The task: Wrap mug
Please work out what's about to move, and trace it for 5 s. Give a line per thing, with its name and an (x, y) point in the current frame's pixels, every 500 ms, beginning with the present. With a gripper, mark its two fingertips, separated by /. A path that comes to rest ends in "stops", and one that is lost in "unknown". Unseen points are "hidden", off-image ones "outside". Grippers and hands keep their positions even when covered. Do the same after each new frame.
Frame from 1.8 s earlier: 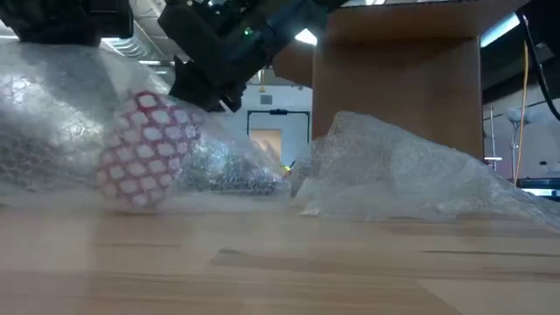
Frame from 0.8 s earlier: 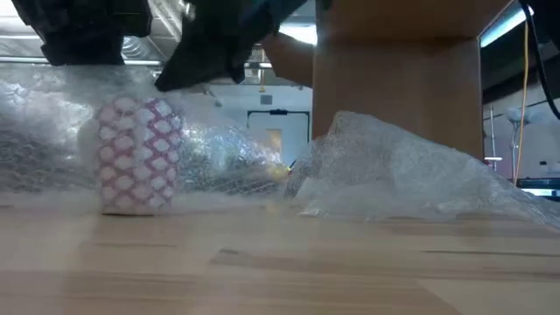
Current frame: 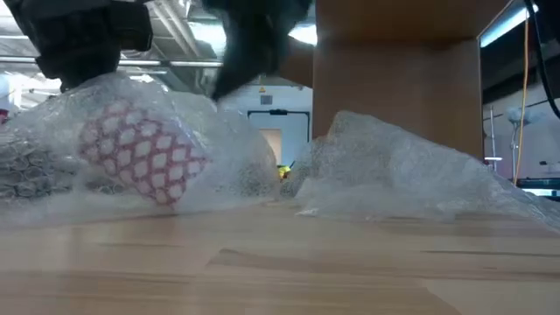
red and white patterned mug: (136, 155) (130, 144) (125, 151) (125, 151) (126, 151) (126, 151) (127, 151) (130, 151) (132, 151) stops
clear bubble wrap sheet: (137, 153) (115, 138) (112, 132) (114, 135) (114, 139) (114, 139) (115, 140) (116, 142) (116, 140) (117, 141) (123, 148)
left gripper: (98, 123)/(110, 117) (96, 111)/(110, 109) (100, 101)/(114, 99) (101, 97)/(123, 93) (72, 84)/(113, 75) (55, 84)/(89, 78) (105, 97)/(130, 92) (103, 110)/(120, 108) (104, 107)/(124, 104) (99, 86)/(137, 81) (103, 100)/(130, 95)
right gripper: (211, 94)/(217, 100) (202, 159)/(209, 167) (200, 130)/(208, 138) (163, 60)/(175, 76) (158, 79)/(168, 89) (159, 81)/(171, 90) (166, 71)/(176, 80) (182, 48)/(190, 56) (168, 75)/(182, 91) (168, 76)/(182, 91) (168, 80)/(181, 93)

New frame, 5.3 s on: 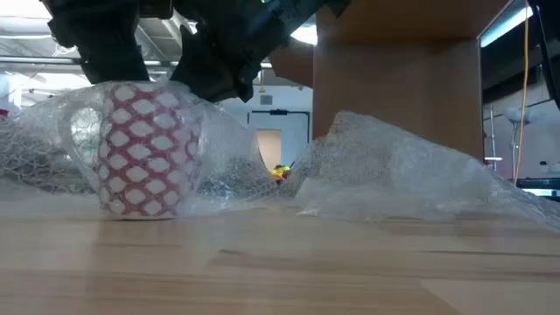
red and white patterned mug: (140, 150) (145, 148) (151, 147) (155, 148) (159, 149) (157, 146) (157, 147) stops
clear bubble wrap sheet: (132, 155) (136, 154) (142, 153) (157, 153) (161, 153) (136, 151) (123, 151) (123, 151) (122, 148) (118, 140) (118, 140)
left gripper: (121, 117)/(137, 114) (123, 119)/(138, 116) (123, 123)/(138, 119) (117, 131)/(132, 125) (122, 128)/(136, 122) (139, 121)/(154, 118) (155, 123)/(170, 120) (151, 123)/(166, 119) (141, 108)/(173, 104) (153, 83)/(181, 77) (153, 82)/(178, 75)
right gripper: (166, 86)/(178, 95) (170, 85)/(183, 94) (184, 87)/(197, 95) (234, 103)/(241, 109) (235, 134)/(241, 140) (223, 151)/(227, 160) (221, 136)/(227, 144) (203, 84)/(213, 93) (200, 92)/(211, 101) (203, 91)/(215, 102) (198, 90)/(209, 101)

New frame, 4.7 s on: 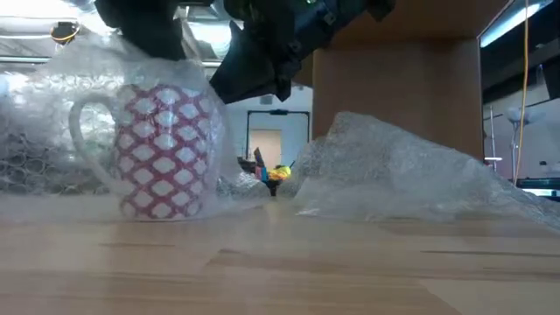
red and white patterned mug: (155, 151) (156, 151) (156, 151) (156, 151) (156, 151) (160, 152) (165, 152) (166, 153) (168, 153) (170, 153) (173, 153)
clear bubble wrap sheet: (116, 136) (119, 143) (121, 149) (118, 143) (112, 131) (114, 129) (115, 131) (116, 131) (116, 131) (121, 137) (127, 144)
left gripper: (157, 73)/(185, 66) (150, 88)/(174, 81) (143, 102)/(162, 97) (140, 86)/(157, 84) (141, 48)/(154, 49) (124, 59)/(147, 53) (109, 69)/(139, 59) (100, 64)/(130, 55) (92, 58)/(122, 51) (112, 80)/(135, 76) (134, 103)/(151, 100)
right gripper: (205, 90)/(216, 102) (193, 89)/(204, 100) (182, 89)/(193, 98) (175, 87)/(185, 96) (174, 86)/(185, 94) (183, 79)/(192, 88) (189, 78)/(198, 88) (188, 83)/(199, 93) (187, 88)/(201, 99) (189, 89)/(204, 100) (188, 83)/(201, 94)

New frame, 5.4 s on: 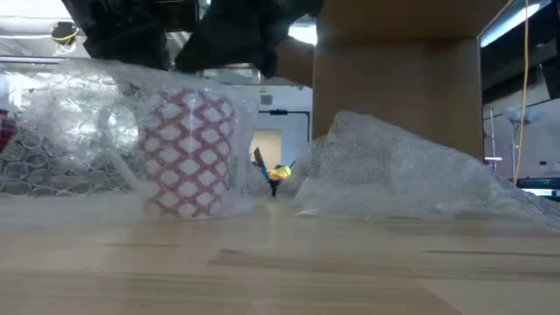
red and white patterned mug: (178, 153) (175, 153) (190, 147) (182, 150) (150, 151) (142, 149) (133, 148) stops
clear bubble wrap sheet: (132, 144) (132, 144) (131, 138) (127, 139) (121, 153) (122, 153) (122, 152) (118, 151) stops
left gripper: (138, 104)/(155, 101) (134, 101)/(151, 99) (130, 93)/(169, 84) (130, 62)/(177, 47) (130, 107)/(147, 102) (129, 114)/(146, 110) (128, 116)/(149, 112) (121, 87)/(154, 85) (118, 64)/(148, 68) (114, 99)/(137, 99) (83, 150)/(112, 149)
right gripper: (174, 62)/(183, 72) (188, 82)/(202, 93) (205, 98)/(220, 112) (195, 91)/(211, 104) (165, 81)/(177, 92) (185, 66)/(195, 75) (192, 90)/(206, 103) (207, 86)/(219, 98) (241, 93)/(248, 100) (263, 114)/(270, 122) (257, 137)/(265, 145)

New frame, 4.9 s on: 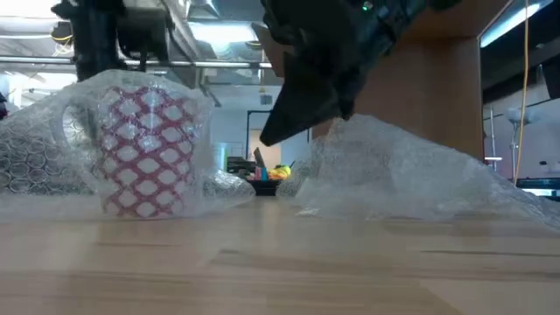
clear bubble wrap sheet: (117, 151) (117, 151) (117, 152) (121, 149) (124, 145) (121, 145) (119, 146) (118, 145) (114, 141) (116, 137) (122, 134)
left gripper: (83, 144)/(112, 144) (82, 173)/(114, 170) (98, 159)/(117, 157) (127, 106)/(143, 101) (132, 90)/(149, 85) (114, 120)/(130, 118) (112, 123)/(128, 121) (115, 122)/(131, 119) (119, 114)/(134, 112) (111, 119)/(128, 117) (97, 135)/(116, 131)
right gripper: (259, 138)/(267, 146) (250, 134)/(258, 142) (231, 130)/(239, 138) (213, 131)/(221, 140) (211, 129)/(219, 138) (225, 116)/(232, 125) (225, 89)/(232, 97) (187, 77)/(196, 87) (177, 84)/(188, 94) (173, 87)/(186, 98) (173, 88)/(187, 99)

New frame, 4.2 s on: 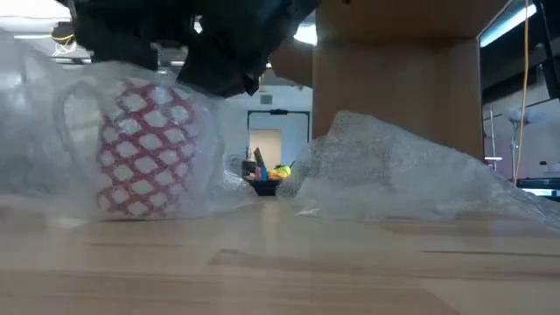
red and white patterned mug: (138, 148) (137, 153) (135, 157) (134, 162) (158, 165) (172, 167) (177, 167) (178, 166) (186, 161) (195, 157) (202, 155)
clear bubble wrap sheet: (112, 139) (118, 136) (125, 132) (131, 129) (119, 134) (123, 142) (136, 152) (136, 153) (130, 140) (124, 126) (131, 122)
left gripper: (120, 110)/(136, 109) (106, 125)/(123, 123) (91, 141)/(111, 136) (77, 156)/(99, 150) (69, 122)/(87, 119) (93, 123)/(109, 120) (123, 146)/(140, 142) (103, 155)/(123, 153) (109, 130)/(127, 128) (116, 105)/(132, 103) (122, 97)/(139, 95)
right gripper: (172, 87)/(185, 97) (173, 88)/(186, 98) (174, 89)/(188, 99) (174, 90)/(189, 101) (163, 90)/(178, 101) (170, 111)/(182, 119) (183, 137)/(193, 141) (177, 127)/(188, 134) (183, 117)/(195, 124) (188, 106)/(202, 114) (200, 97)/(216, 103)

